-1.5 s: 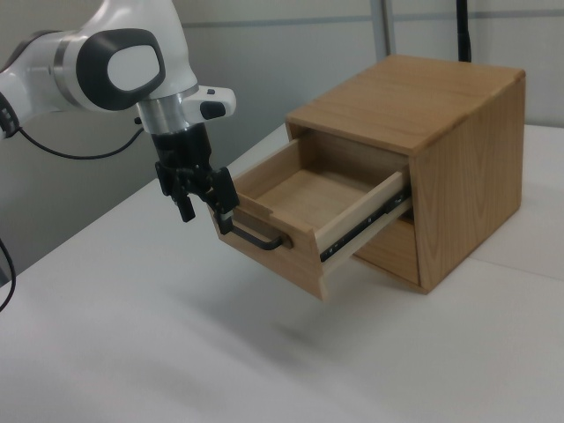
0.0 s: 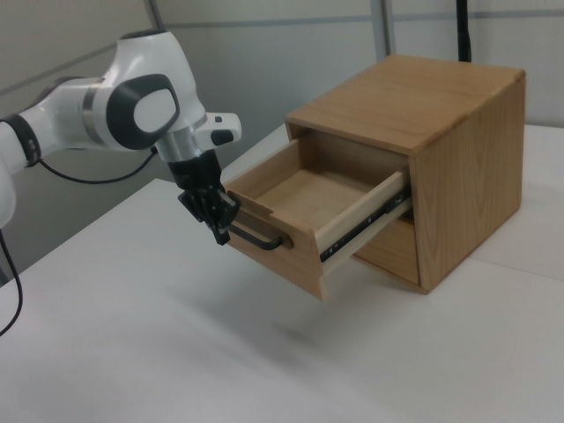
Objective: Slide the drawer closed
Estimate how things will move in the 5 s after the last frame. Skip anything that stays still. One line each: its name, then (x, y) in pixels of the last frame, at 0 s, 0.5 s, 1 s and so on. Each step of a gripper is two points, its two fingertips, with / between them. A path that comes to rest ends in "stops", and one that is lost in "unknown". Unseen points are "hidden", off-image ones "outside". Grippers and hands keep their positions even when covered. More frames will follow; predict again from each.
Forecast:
wooden drawer with black handle: (312, 208) (333, 191) (354, 174) (371, 161) (381, 153) (390, 145) stops
gripper: (226, 242)/(225, 242) (249, 239)/(249, 239) (293, 224)/(292, 224) (312, 208)/(311, 208) (323, 173)/(322, 173) (335, 161)/(335, 161) (336, 184)/(336, 184) (309, 206)/(309, 205) (266, 212)/(266, 211) (228, 223)/(228, 223) (224, 238)/(215, 233)

